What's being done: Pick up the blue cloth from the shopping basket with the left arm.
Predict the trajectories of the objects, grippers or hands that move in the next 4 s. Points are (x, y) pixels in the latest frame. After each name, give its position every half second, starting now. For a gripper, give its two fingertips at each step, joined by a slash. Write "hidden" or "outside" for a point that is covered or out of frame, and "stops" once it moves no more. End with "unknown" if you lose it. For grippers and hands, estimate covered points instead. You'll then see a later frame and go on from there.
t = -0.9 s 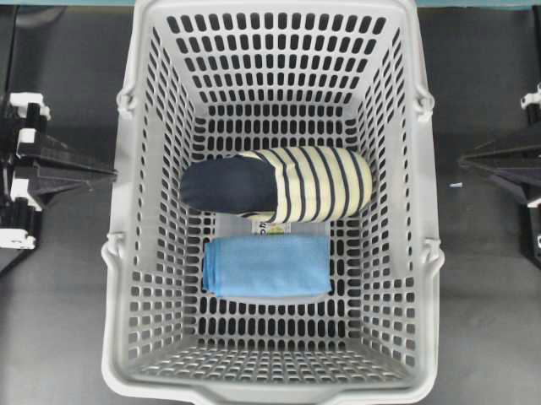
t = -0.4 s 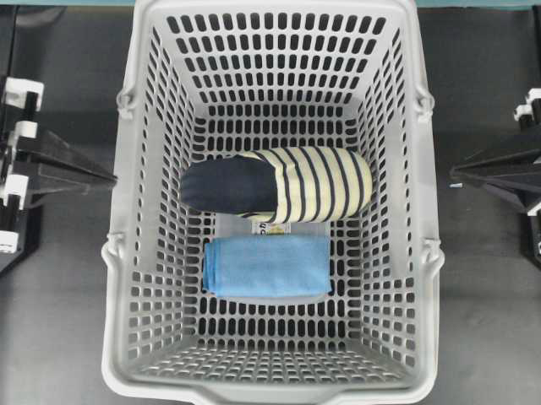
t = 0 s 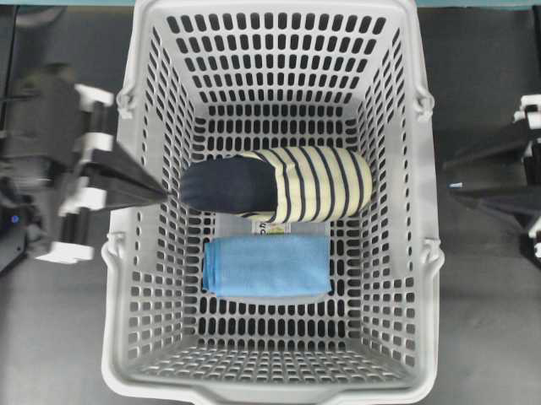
blue cloth: (267, 266) (267, 266) (267, 266) (265, 267) (269, 268) (278, 261) (269, 257) (266, 254) (263, 251)
robot's left gripper: (190, 189)/(189, 196) (261, 204)/(258, 231) (298, 229)/(290, 294) (289, 241)/(285, 299) (291, 264)/(290, 278) (309, 241)/(307, 260) (296, 236)/(295, 255) (296, 235)/(295, 254) (290, 233)/(289, 251)
robot's right gripper: (473, 198)/(467, 148) (474, 208)/(466, 139) (475, 208)/(467, 139) (475, 210)/(467, 141) (475, 209)/(467, 140) (480, 207)/(472, 137) stops

